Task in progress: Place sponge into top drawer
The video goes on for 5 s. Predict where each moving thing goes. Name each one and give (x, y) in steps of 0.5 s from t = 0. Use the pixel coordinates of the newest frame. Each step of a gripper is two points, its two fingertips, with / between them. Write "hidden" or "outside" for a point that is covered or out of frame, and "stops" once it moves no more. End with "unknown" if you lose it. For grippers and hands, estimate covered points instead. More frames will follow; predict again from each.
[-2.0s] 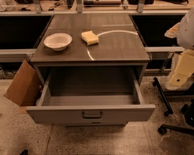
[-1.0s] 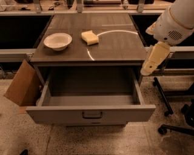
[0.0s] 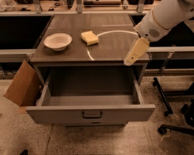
yellow sponge: (90, 38) (90, 38) (90, 38) (90, 38) (90, 38) (90, 38) (90, 38) (90, 38) (90, 38) (90, 37) (93, 35)
robot gripper: (127, 63)/(135, 29) (118, 58)/(129, 28) (109, 52)/(123, 27) (105, 50)/(119, 27) (100, 47)/(115, 28) (95, 45)/(111, 28) (91, 44)/(107, 28) (88, 44)/(103, 28) (87, 44)/(100, 30) (87, 43)/(95, 33) (92, 41)/(97, 33)

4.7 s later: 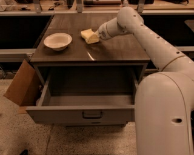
yellow sponge: (89, 36) (94, 34) (96, 34) (96, 37) (94, 46) (94, 57) (93, 62) (92, 71) (91, 79) (90, 85) (92, 87)
robot gripper: (87, 42)/(93, 35) (95, 40)/(99, 33) (98, 41)/(101, 33) (99, 44)/(101, 35) (99, 53)/(101, 42) (98, 64)/(100, 52) (97, 70)/(99, 57) (97, 78)/(98, 65) (94, 86)/(96, 74) (94, 91)/(96, 80) (95, 92)/(98, 82)

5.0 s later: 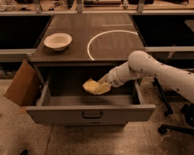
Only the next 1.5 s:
yellow sponge: (92, 87) (94, 86) (96, 87) (97, 92)
robot gripper: (95, 92)/(98, 82) (96, 92)/(99, 82) (95, 94)/(102, 81) (99, 98)/(110, 76)

